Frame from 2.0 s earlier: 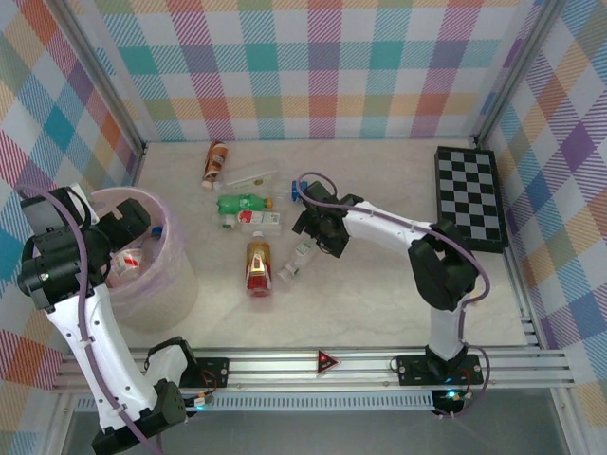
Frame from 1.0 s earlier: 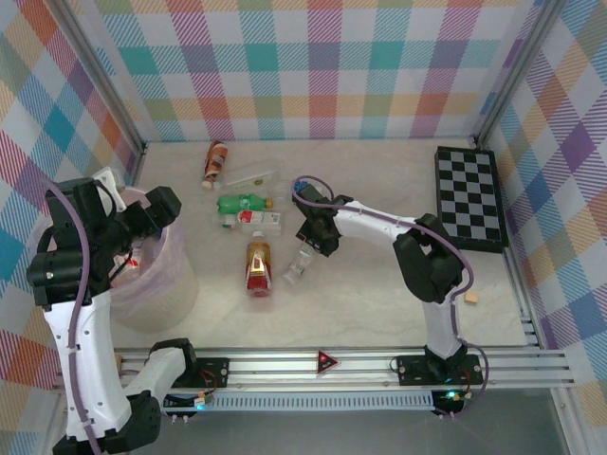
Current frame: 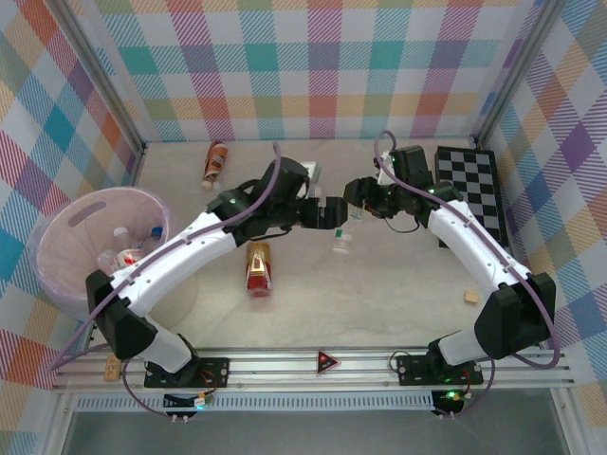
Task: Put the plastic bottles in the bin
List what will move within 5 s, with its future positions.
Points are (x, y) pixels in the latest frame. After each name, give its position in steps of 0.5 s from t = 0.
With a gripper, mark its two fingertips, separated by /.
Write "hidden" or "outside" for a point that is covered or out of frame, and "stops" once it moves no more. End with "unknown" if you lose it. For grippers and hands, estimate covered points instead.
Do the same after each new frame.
clear bottle with white-green label: (349, 223) (339, 211) (337, 209) (333, 206) (284, 179) (154, 177) (135, 226) (138, 241) (142, 246) (140, 244) (138, 241)
robot's left gripper: (308, 210)/(343, 212) (324, 219)/(351, 219) (334, 218)/(351, 218) (331, 218)/(348, 218) (286, 198)/(305, 198) (152, 190)/(174, 183) (119, 233)/(140, 221) (128, 251)/(156, 235) (118, 245)/(157, 224) (121, 194)/(167, 181) (230, 207)/(270, 212)
robot's right gripper: (344, 197)/(356, 203) (335, 187)/(345, 196) (335, 185)/(343, 194) (346, 179)/(363, 197) (378, 172)/(396, 191) (369, 187)/(387, 205) (368, 188)/(386, 205) (368, 190)/(387, 207) stops

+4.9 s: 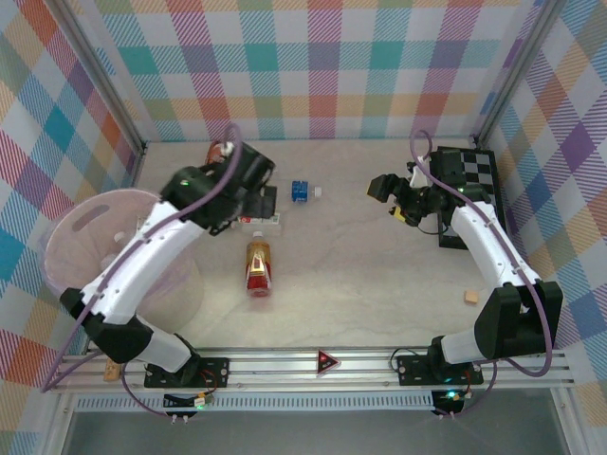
red and gold bottle: (258, 266) (258, 266) (260, 266) (265, 260) (259, 250) (210, 233) (161, 215) (131, 209) (133, 223) (134, 237) (135, 243)
robot's left gripper: (221, 193)/(263, 198) (237, 243)/(272, 242) (246, 262)/(278, 259) (252, 264)/(272, 261) (266, 239)/(286, 238) (262, 187)/(284, 189) (172, 174)/(197, 171) (107, 224)/(131, 214) (121, 249)/(141, 237) (108, 243)/(147, 221) (146, 184)/(192, 179)
robot's right gripper: (368, 194)/(389, 211) (369, 196)/(391, 212) (369, 201)/(392, 217) (370, 203)/(393, 218) stops

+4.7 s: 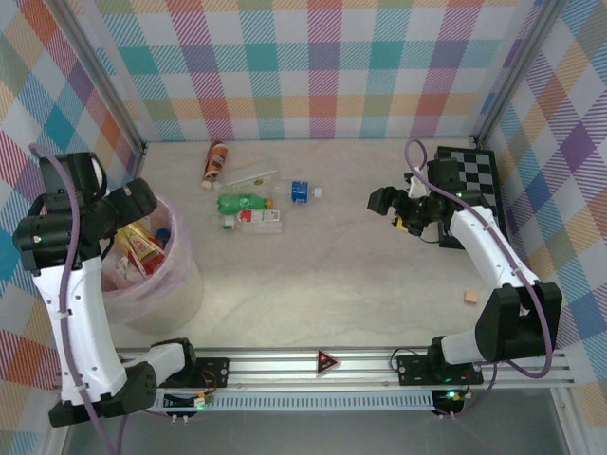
red and gold bottle: (135, 243) (135, 243) (135, 243) (135, 243) (135, 243) (135, 243) (135, 243) (135, 243) (135, 243) (132, 246) (124, 261)
clear bottle with blue label: (297, 191) (297, 191) (297, 191) (297, 191) (297, 191) (296, 189) (299, 189) (284, 157) (222, 153) (148, 204) (138, 234)
robot's left gripper: (99, 215)/(142, 196) (198, 165)/(241, 170) (271, 174)/(305, 187) (288, 171)/(317, 187) (283, 181)/(308, 196) (287, 189)/(307, 200) (295, 191)/(310, 198) (294, 156)/(311, 161) (208, 143)/(231, 140) (115, 212)/(139, 201) (130, 221)/(148, 209)
robot's right gripper: (369, 207)/(392, 222) (370, 209)/(393, 224) (370, 210)/(394, 225) (374, 219)/(399, 232) (377, 227)/(404, 239) (378, 227)/(404, 240) (378, 227)/(404, 240) (378, 227)/(404, 240) (375, 224)/(402, 237) stops

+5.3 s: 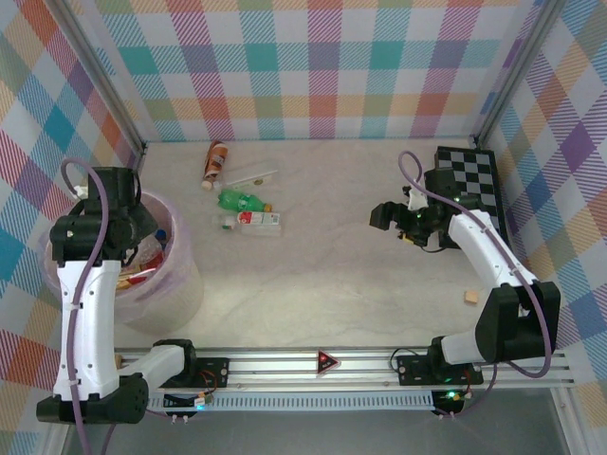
clear bottle with blue label: (133, 239) (136, 241) (123, 257) hidden hidden hidden (92, 278) stops
clear bottle with red-white label: (254, 224) (254, 224) (254, 224) (254, 224) (254, 224) (254, 224) (254, 224) (254, 223) (264, 234) (274, 244) (276, 244)
robot's left gripper: (119, 234)/(138, 221) (124, 237)/(157, 218) (118, 227)/(145, 214) (113, 214)/(140, 201) (187, 168)/(221, 166) (246, 176)/(280, 177) (262, 202)/(291, 213) (245, 208)/(275, 219) (251, 218)/(282, 227) (281, 232)/(311, 242) (268, 226)/(291, 249)

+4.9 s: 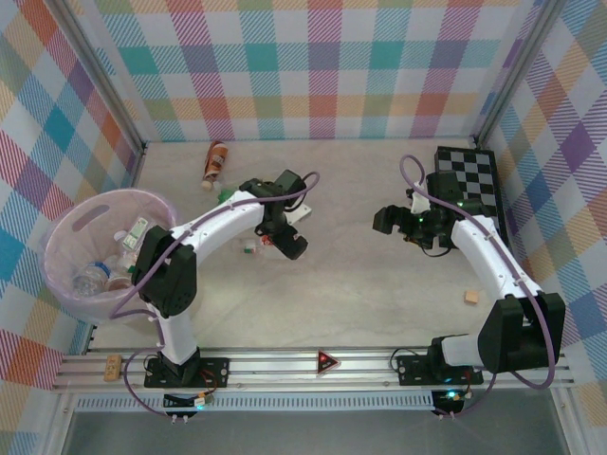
clear bottle with red-white label: (276, 245) (275, 241) (272, 243) (222, 214) (171, 186) (127, 174) (110, 227) (102, 250) (101, 253) (103, 256) (104, 258)
robot's left gripper: (269, 229)/(293, 250) (270, 231)/(290, 253) (276, 234)/(288, 245) (296, 189)/(310, 197) (250, 141)/(268, 145) (97, 170)/(118, 165) (100, 236)/(118, 230) (86, 239)/(126, 224) (94, 227)/(115, 218) (99, 237)/(121, 226) (133, 183)/(167, 176)

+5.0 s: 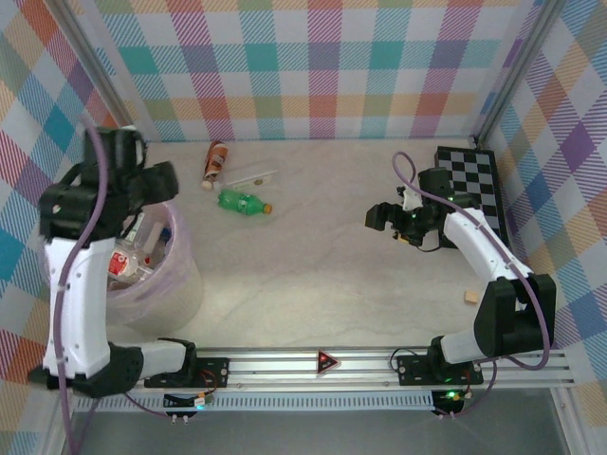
green bottle: (243, 202) (243, 202) (243, 202) (243, 202) (245, 201) (246, 202) (245, 201) (247, 201) (251, 201) (264, 205) (259, 206)
robot's left gripper: (131, 184)/(165, 177) (239, 159)/(275, 165) (238, 189)/(270, 188) (233, 197)/(260, 181) (238, 207)/(257, 192) (238, 207)/(260, 191) (242, 211)/(259, 198) (245, 209)/(259, 197) (254, 210)/(268, 202) (261, 193)/(285, 183) (244, 207)/(269, 191)
robot's right gripper: (366, 225)/(392, 236) (369, 224)/(395, 235) (371, 225)/(397, 236) (374, 228)/(402, 237) (376, 231)/(404, 240) stops

